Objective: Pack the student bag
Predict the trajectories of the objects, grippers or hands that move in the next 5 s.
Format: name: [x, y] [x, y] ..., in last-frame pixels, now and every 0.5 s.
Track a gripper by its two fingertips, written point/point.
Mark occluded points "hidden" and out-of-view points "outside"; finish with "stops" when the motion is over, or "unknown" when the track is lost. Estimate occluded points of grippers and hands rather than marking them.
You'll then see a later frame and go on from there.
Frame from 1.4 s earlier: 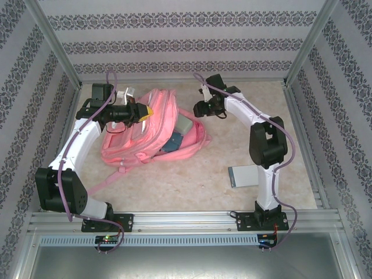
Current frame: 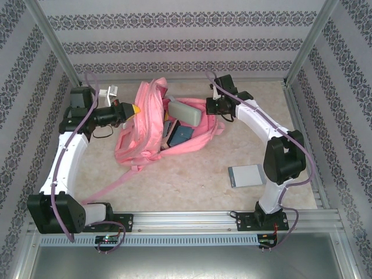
grey-green case: [184, 113] [181, 114] [178, 115] [176, 115] [179, 112] stops
dark blue wallet: [181, 135] [177, 136] [173, 137] [171, 137] [174, 133] stops
robot's left gripper: [138, 110]/[138, 110] [140, 113]/[140, 113] [141, 107]/[142, 107] [149, 107]/[149, 107] [155, 107]/[155, 107] [159, 109]/[159, 108] stops
robot's right gripper: [210, 107]/[211, 107] [184, 106]/[185, 106] [199, 107]/[200, 107] [203, 106]/[217, 109] [205, 99]/[220, 105] [201, 100]/[217, 107] [214, 83]/[230, 91] [217, 85]/[230, 92] [219, 87]/[227, 92] [214, 87]/[227, 94] [207, 92]/[221, 98]

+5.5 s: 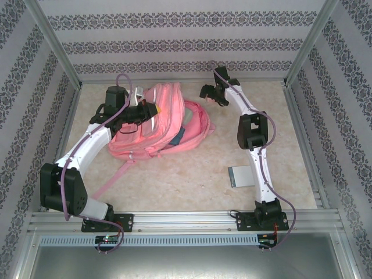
small pink box: [212, 96] hidden [213, 93] [214, 96] [214, 96] [215, 97] [218, 100] [222, 102] [224, 105] [223, 106] [216, 110]
robot's right gripper: [205, 96]/[221, 101] [209, 96]/[218, 99] [206, 107]/[219, 110] [209, 88]/[226, 90] [207, 85]/[224, 86] [203, 86]/[219, 88] [207, 110]/[225, 112] [215, 104]/[233, 107] [219, 98]/[235, 105] [221, 101]/[233, 106] [217, 105]/[229, 108]

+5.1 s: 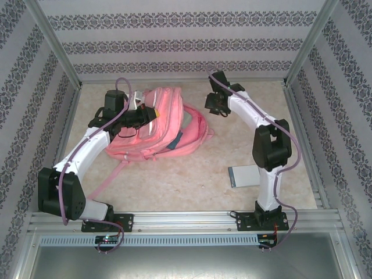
small pink box: [215, 110] [191, 134] [188, 138] [189, 136] [188, 136] hidden hidden hidden hidden hidden hidden
white notebook with grey edges: [247, 176] [247, 176] [247, 176] [247, 176] [247, 176] [239, 175] [222, 167] [217, 165] [217, 165] [212, 166] [209, 166]
robot's left gripper: [158, 115]/[158, 115] [157, 115]/[158, 114] [157, 114]/[157, 114] [157, 114]/[157, 114] [155, 115]/[156, 114] [147, 120]/[153, 116] [163, 142]/[170, 139] [187, 161]/[194, 160] [196, 169]/[202, 166] [195, 170]/[201, 167] [188, 171]/[194, 167]
robot's right gripper: [211, 105]/[224, 108] [190, 129]/[202, 131] [178, 129]/[197, 134] [193, 125]/[213, 130] [226, 157]/[246, 165] [218, 171]/[235, 180] [197, 163]/[214, 170] [223, 160]/[236, 167] [223, 155]/[233, 159] [218, 160]/[226, 163] [217, 161]/[224, 164]

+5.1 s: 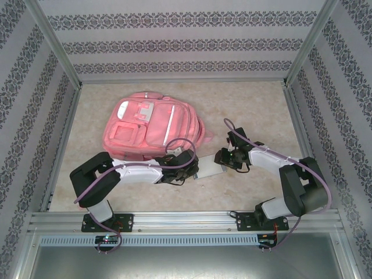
white notebook with grey edges: [209, 166] [209, 164] [210, 161] [209, 149] [208, 136] [206, 132] [211, 133] [211, 135] [209, 136] [207, 137] hidden
robot's left gripper: [188, 171]/[194, 168] [191, 172]/[197, 169] [203, 167]/[208, 164] [207, 162]/[209, 161] [203, 140]/[205, 138] [201, 136]/[202, 135] [188, 129]/[194, 127] [168, 135]/[178, 136] [177, 135]/[177, 135] [161, 115]/[161, 115] [158, 115]/[159, 115]
robot's right gripper: [217, 161]/[224, 164] [217, 161]/[223, 164] [221, 160]/[227, 162] [221, 155]/[231, 160] [216, 136]/[222, 144] [216, 130]/[216, 130] [223, 129]/[223, 131] [225, 134]/[225, 135] [226, 136]/[226, 137] [223, 135]/[224, 137] [187, 123]/[188, 124]

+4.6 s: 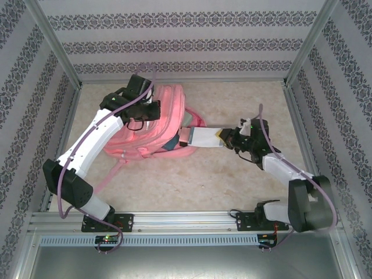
robot's left gripper: [157, 114]/[158, 113] [158, 115]/[159, 115] [159, 116]/[159, 116] [145, 121]/[155, 118] [125, 158]/[133, 151] [132, 164]/[138, 157] [137, 161]/[138, 160] stops
robot's right gripper: [217, 135]/[218, 136] [179, 123]/[180, 124] [172, 119]/[180, 126] [193, 122]/[203, 128] [182, 144]/[192, 143] [163, 167]/[172, 163] [158, 167]/[166, 164] [152, 169]/[158, 167] [152, 170]/[160, 167] [154, 168]/[159, 166] [157, 167]/[161, 165]

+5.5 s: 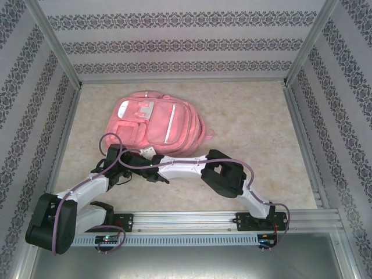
pink backpack: [154, 126] [154, 126] [153, 127] [149, 128] [148, 126] [145, 126] [144, 126] [144, 126] [137, 130] [130, 134] [130, 132]
robot's left gripper: [138, 161]/[138, 160] [137, 161]/[138, 160] [127, 162]/[127, 161] [118, 159]/[118, 159] [112, 144]/[113, 143] [120, 157]/[125, 149] [145, 166]/[150, 156] [150, 157]/[150, 156] [131, 161]/[131, 161] [106, 161]/[106, 160] [113, 162]/[117, 153]
robot's right gripper: [156, 167]/[159, 166] [157, 166]/[158, 165] [170, 164]/[170, 163] [195, 151]/[196, 151] [181, 155]/[181, 155] [171, 157]/[171, 157] [169, 158]/[169, 158] [170, 158]/[170, 158] [181, 146]/[182, 146] [167, 150]/[167, 150] [157, 156]/[157, 156]

